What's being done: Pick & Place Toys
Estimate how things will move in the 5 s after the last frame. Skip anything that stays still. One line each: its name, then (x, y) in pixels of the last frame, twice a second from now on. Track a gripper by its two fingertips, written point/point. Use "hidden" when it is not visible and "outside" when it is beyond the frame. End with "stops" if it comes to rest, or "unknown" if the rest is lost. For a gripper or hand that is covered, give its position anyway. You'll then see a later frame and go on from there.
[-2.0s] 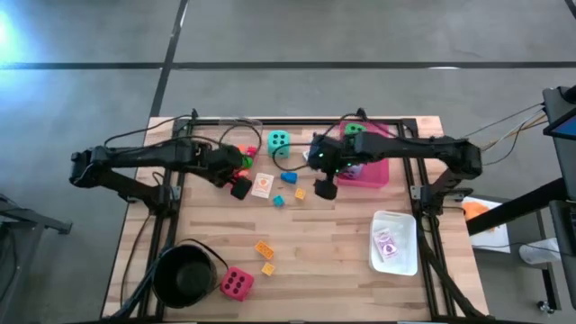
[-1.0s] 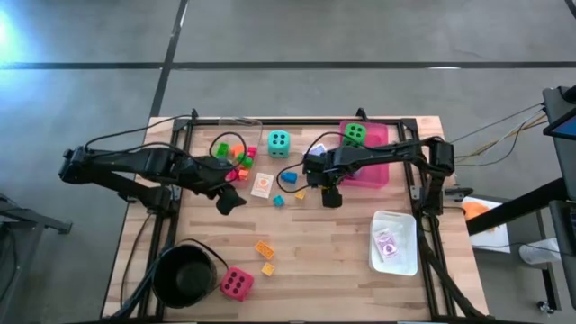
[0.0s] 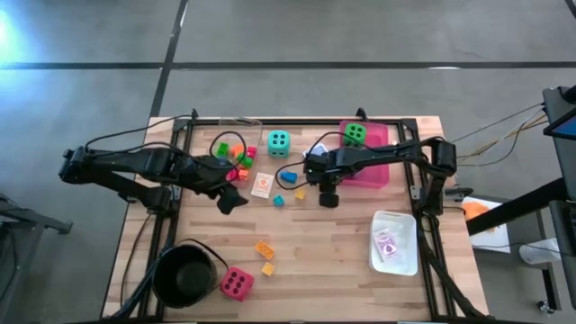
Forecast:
lime green toy block: hidden (308, 170) (300, 166) (296, 166) (294, 166) hidden hidden hidden hidden hidden hidden
robot's left gripper: (237, 189)/(247, 202) (262, 178)/(268, 186) (290, 169)/(291, 170) (299, 166)/(296, 163) (299, 167)/(297, 165) (298, 165)/(297, 163) (297, 163)/(296, 161) (269, 140)/(271, 139) (228, 144)/(235, 145) (225, 156)/(232, 158) (225, 160)/(232, 162)
robot's right gripper: (322, 188)/(323, 184) (303, 174)/(303, 170) (295, 171)/(295, 165) (293, 171)/(292, 165) (290, 171)/(289, 165) (289, 168)/(289, 161) (289, 169)/(292, 145) (297, 165)/(305, 140) (304, 168)/(311, 145) (305, 172)/(313, 150) (306, 177)/(314, 155)

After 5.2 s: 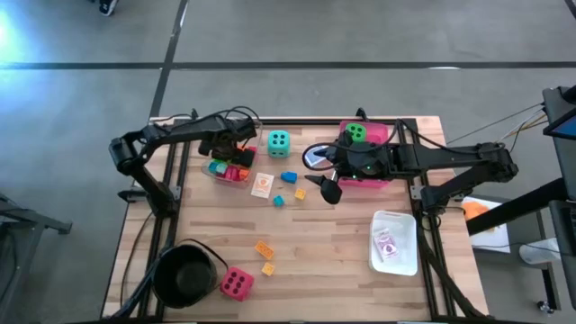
robot's left gripper: (226, 159)/(233, 161) (226, 161)/(234, 163) (223, 161)/(237, 165) (225, 159)/(240, 163) (249, 171)/(259, 184) (247, 177)/(260, 186) (239, 176)/(252, 185) (237, 178)/(250, 187) (237, 182)/(250, 191) (234, 180)/(246, 189) (233, 178)/(246, 187)
robot's right gripper: (306, 177)/(314, 155) (306, 177)/(314, 155) (306, 177)/(314, 155) (306, 177)/(314, 155) (319, 180)/(327, 159) (336, 173)/(348, 159) (318, 152)/(333, 141) (306, 160)/(310, 143) (307, 157)/(307, 141) (312, 159)/(313, 145) (316, 169)/(318, 156)

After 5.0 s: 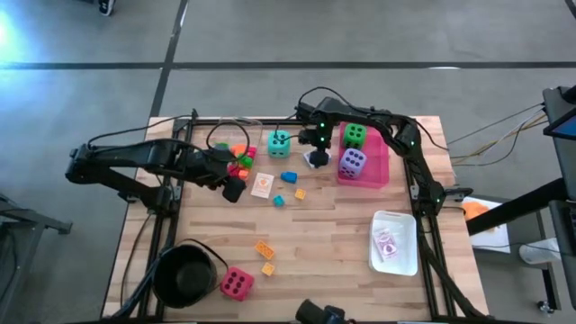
blue card box: (317, 157) (316, 178) (314, 183) (313, 184) (313, 184) (312, 184) (312, 184) (319, 185) (342, 199) (374, 220) (382, 222)
robot's left gripper: (233, 178)/(246, 187) (233, 179)/(246, 188) (233, 180)/(246, 189) (235, 181)/(247, 190) (235, 181)/(248, 189) (237, 182)/(249, 190) (237, 182)/(249, 190) (233, 183)/(246, 191) (234, 178)/(246, 188) (235, 181)/(246, 190) (237, 167)/(248, 176)
robot's right gripper: (316, 169)/(318, 156) (315, 190)/(316, 178) (308, 187)/(305, 169) (314, 190)/(309, 172) (315, 194)/(309, 177) (315, 198)/(308, 182) (312, 195)/(309, 181) (313, 192)/(314, 178) (329, 208)/(338, 196) (353, 219)/(369, 212) (372, 227)/(389, 222)

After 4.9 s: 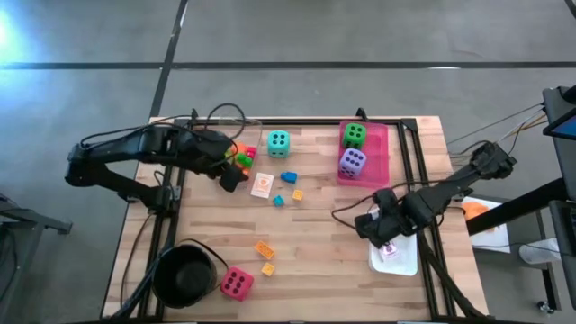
blue card box: (382, 221) (386, 230) (386, 234) (383, 236) (382, 239) stops
robot's left gripper: (237, 170)/(248, 178) (237, 156)/(248, 164) (237, 155)/(248, 162) (236, 155)/(248, 161) (236, 154)/(248, 161) (236, 155)/(248, 161) (234, 157)/(246, 163) (233, 162)/(245, 170) (240, 205)/(242, 218) (243, 236)/(237, 253) (237, 247)/(232, 262)
robot's right gripper: (369, 225)/(386, 220) (374, 233)/(391, 230) (380, 238)/(398, 234) (376, 242)/(393, 237) (373, 246)/(391, 239) (374, 248)/(393, 239) (378, 246)/(398, 235) (373, 247)/(390, 232) (369, 231)/(384, 213) (370, 228)/(385, 210) (376, 229)/(389, 212)

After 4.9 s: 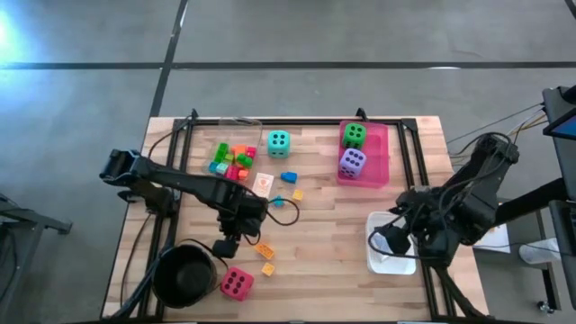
large pink die: (237, 283) (237, 283) (237, 283) (237, 283) (237, 284) (239, 283) (252, 263) (267, 238) (283, 213) (298, 187) (304, 178)
robot's left gripper: (238, 241)/(232, 257) (241, 262)/(233, 277) (245, 265)/(241, 280) (239, 270)/(233, 285) (238, 274)/(235, 281) (238, 273)/(235, 280) (243, 263)/(241, 267) (278, 206)/(277, 208) (288, 178)/(287, 179) (290, 170)/(290, 171) (290, 170)/(290, 171)
robot's right gripper: (376, 229)/(389, 212) (376, 228)/(389, 211) (376, 229)/(389, 211) (375, 231)/(388, 212) (375, 231)/(388, 212) (375, 230)/(388, 212) (371, 225)/(383, 205) (356, 220)/(363, 191) (335, 201)/(339, 169) (322, 197)/(323, 167) (314, 193)/(316, 162)

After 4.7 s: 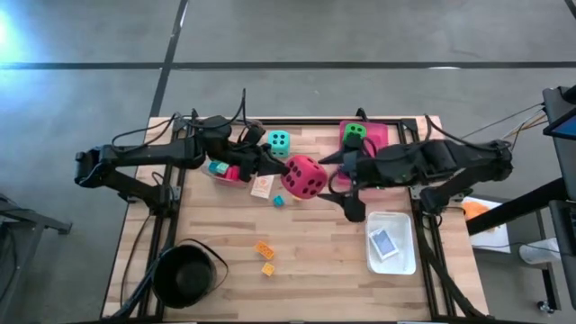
large pink die: (304, 177) (303, 178) (303, 177) (302, 177) (301, 178) (307, 174) (325, 163) (344, 151) (368, 141) (378, 136) (377, 140)
robot's left gripper: (290, 170)/(290, 170) (290, 170)/(289, 171) (289, 170)/(289, 170) (289, 169)/(289, 169) (292, 166)/(285, 172) (292, 156)/(290, 162) (285, 157)/(286, 162) (272, 157)/(273, 164) (265, 154)/(269, 162) stops
robot's right gripper: (318, 194)/(320, 164) (311, 194)/(312, 164) (308, 187)/(309, 162) (306, 180)/(307, 168) (308, 182)/(309, 171) (310, 185)/(310, 176) (319, 177)/(320, 169) (344, 154)/(347, 147) (366, 142)/(371, 137) (376, 132)/(379, 128) (381, 135)/(383, 131)

